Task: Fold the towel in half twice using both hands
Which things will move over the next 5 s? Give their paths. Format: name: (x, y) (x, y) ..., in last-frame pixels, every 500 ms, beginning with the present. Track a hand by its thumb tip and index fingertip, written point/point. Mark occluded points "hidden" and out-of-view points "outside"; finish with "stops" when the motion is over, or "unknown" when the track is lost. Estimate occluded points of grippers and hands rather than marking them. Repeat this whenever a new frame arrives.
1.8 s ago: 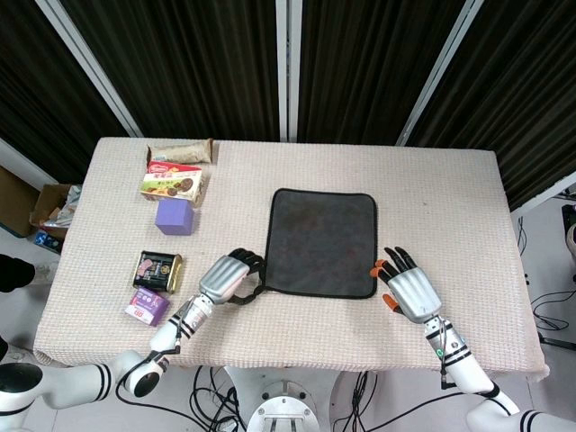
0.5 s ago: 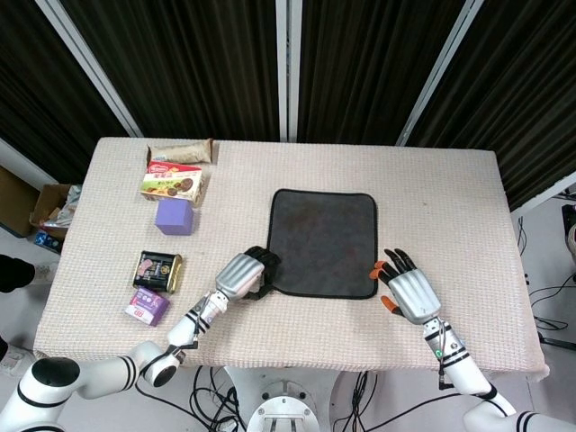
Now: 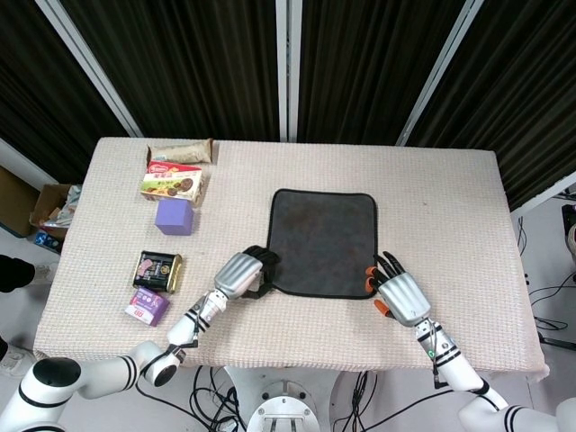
green and gray towel: (321, 243) (321, 243) (320, 246) (315, 256) (311, 263) (311, 257) (311, 253) (311, 250) stops
left robot hand: (267, 289)/(270, 284) (267, 288)/(269, 283) (263, 286)/(264, 281) (255, 293)/(256, 287) (250, 293)/(251, 287) (251, 269)/(255, 263) (250, 249)/(253, 244) (250, 239)/(254, 233) (241, 225)/(245, 193) (228, 231)/(233, 191) (213, 233)/(217, 192)
right robot hand: (376, 301)/(368, 290) (370, 298)/(364, 291) (365, 301)/(361, 295) (366, 305)/(363, 299) (366, 303)/(364, 297) (362, 277)/(361, 270) (360, 255)/(359, 249) (358, 246)/(357, 239) (358, 240)/(357, 233) (362, 238)/(362, 231) (366, 243)/(360, 216)

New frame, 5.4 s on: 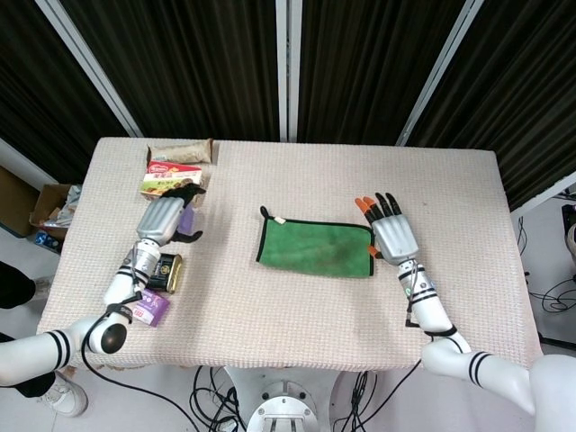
left robot hand: (202, 233)/(204, 191) (191, 241)/(192, 198) (186, 240)/(185, 198) (183, 239)/(181, 197) (182, 241)/(181, 198) (183, 243)/(182, 200) (181, 243)/(181, 200) (175, 244)/(174, 200) (166, 246)/(165, 202) (163, 248)/(162, 203) (150, 247)/(149, 202)
right robot hand: (369, 247)/(356, 200) (382, 259)/(370, 236) (374, 255)/(362, 241) (370, 253)/(359, 241) (368, 254)/(358, 242) (365, 257)/(355, 246) (372, 255)/(363, 243) (350, 247)/(342, 236) (304, 238)/(298, 227) (284, 245)/(272, 230) (295, 242)/(271, 212)

